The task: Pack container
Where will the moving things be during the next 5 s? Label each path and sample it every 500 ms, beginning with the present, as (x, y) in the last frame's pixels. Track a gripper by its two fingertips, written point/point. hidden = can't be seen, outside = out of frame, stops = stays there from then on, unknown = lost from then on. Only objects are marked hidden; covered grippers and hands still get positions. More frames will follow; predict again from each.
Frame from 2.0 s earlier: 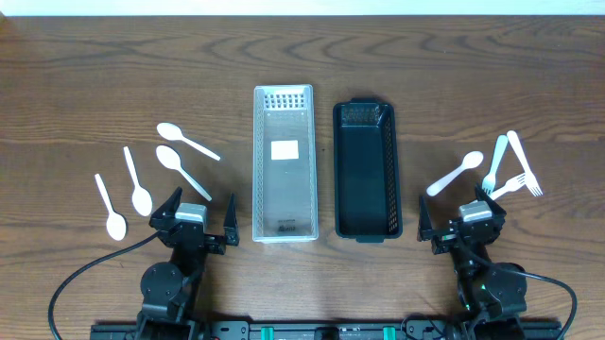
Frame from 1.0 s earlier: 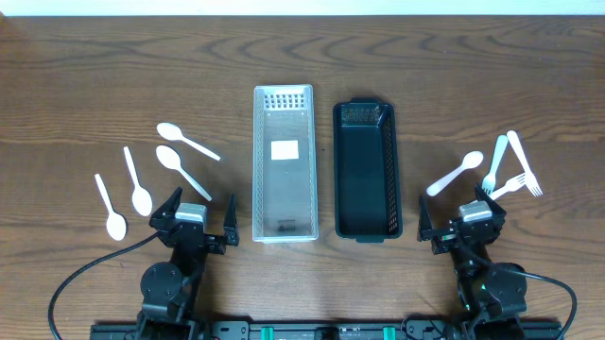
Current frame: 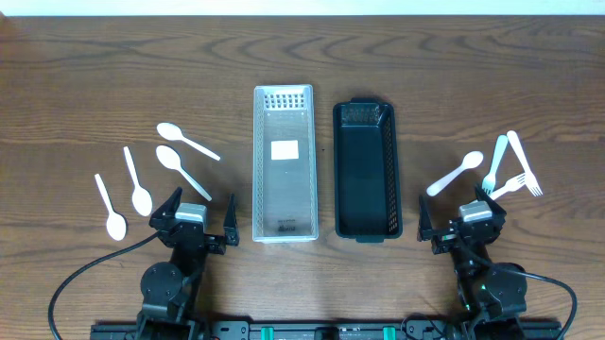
robot's left gripper: (181, 188)/(232, 196) (183, 190)/(232, 196) (155, 146)/(213, 148) (179, 143)/(227, 144) (205, 155)/(221, 156) (219, 159)/(219, 159) (239, 159)/(239, 159) (257, 163)/(258, 163) (263, 165)/(264, 165) (228, 158)/(254, 157) (171, 163)/(219, 156)
robot's right gripper: (421, 196)/(473, 185) (423, 192)/(472, 185) (450, 157)/(507, 156) (432, 144)/(474, 146) (430, 158)/(443, 159) (414, 164)/(421, 164) (400, 162)/(407, 162) (393, 163)/(400, 163) (388, 162)/(395, 162) (397, 160)/(416, 160) (448, 128)/(490, 151)

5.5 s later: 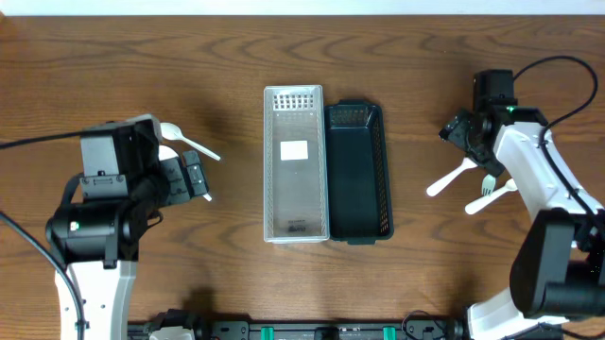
white plastic spoon: (456, 173) (456, 173) (456, 173) (456, 173) (456, 173) (456, 173) (440, 170) (392, 160) (365, 168) (358, 181) (356, 182)
robot's right gripper: (454, 136)/(488, 161) (459, 147)/(489, 174) (456, 143)/(486, 170) (457, 146)/(485, 170) (463, 151)/(480, 166) (467, 154)/(477, 162) (464, 152)/(474, 160) (403, 102)/(416, 107) (354, 147)/(367, 147) (344, 155)/(367, 153) (435, 65)/(476, 71)

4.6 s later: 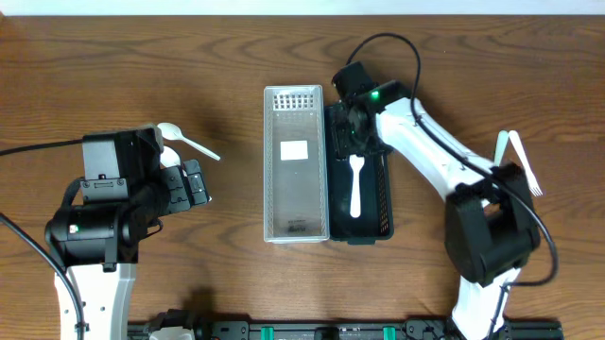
mint green plastic fork: (496, 161) (496, 161) (496, 161) (496, 161) (496, 161) (494, 161) (492, 160) (452, 139) (372, 123) (353, 155) (350, 157)
robot's right gripper: (341, 149)/(370, 146) (499, 67)/(542, 81) (489, 144)/(523, 157) (474, 152)/(506, 165) (476, 158)/(500, 167) (484, 162)/(492, 165) (486, 164)/(489, 165) (457, 103)/(460, 104) (367, 129)/(370, 129) (347, 160)/(358, 160) (360, 122)/(383, 122)

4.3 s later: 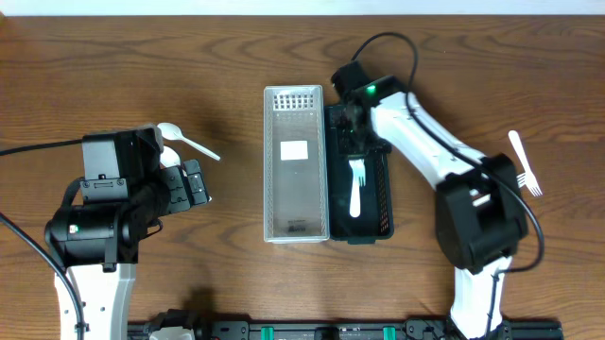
white plastic fork: (496, 194) (496, 194) (496, 194) (496, 194) (496, 194) (496, 194) (495, 192) (490, 187) (437, 146) (389, 138) (365, 167)
robot's right gripper: (355, 157)/(358, 157) (347, 161)/(365, 160) (483, 79)/(511, 90) (514, 152)/(532, 174) (494, 176)/(510, 196) (492, 177)/(508, 197) (495, 184)/(502, 193) (497, 187)/(499, 189) (446, 107)/(449, 109) (367, 143)/(370, 144) (353, 167)/(362, 166)

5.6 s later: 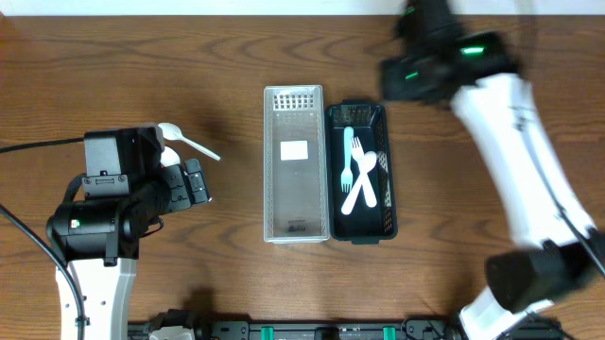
white plastic fork: hidden (525, 163) (525, 163) (525, 163) (525, 163) (525, 163) (525, 163) (525, 163) (527, 163) (499, 139) (409, 88)
robot's right gripper: (397, 76)/(429, 76) (528, 107)/(573, 109) (514, 155)/(551, 158) (506, 160)/(541, 163) (505, 162)/(538, 166) (505, 163)/(538, 167) (510, 166)/(538, 169) (521, 168)/(530, 170) (525, 168)/(528, 169) (507, 142)/(510, 143) (391, 93)/(395, 93)

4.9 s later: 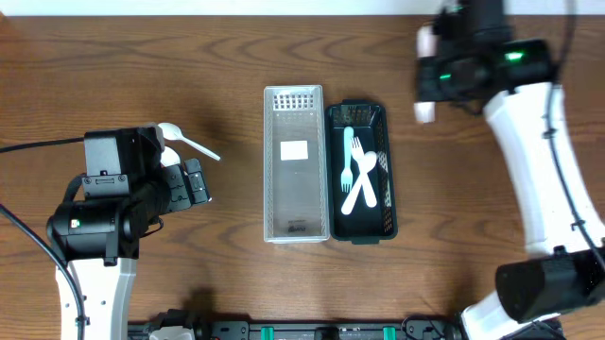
white plastic fork: (425, 75) (343, 140) (340, 152) (337, 165) stops
robot's left gripper: (150, 183)/(201, 173) (150, 183)/(201, 173) (150, 183)/(201, 173) (150, 184)/(201, 173) (161, 136)/(204, 111) (163, 167)/(197, 137) (162, 174)/(197, 148) (166, 179)/(201, 156) (161, 179)/(196, 155) (165, 180)/(199, 157) (174, 174)/(190, 163)
robot's right gripper: (419, 84)/(422, 84) (343, 153)/(346, 153) (334, 171)/(348, 168) (351, 151)/(369, 149) (447, 68)/(497, 74) (472, 78)/(520, 87) (465, 86)/(512, 94) stops

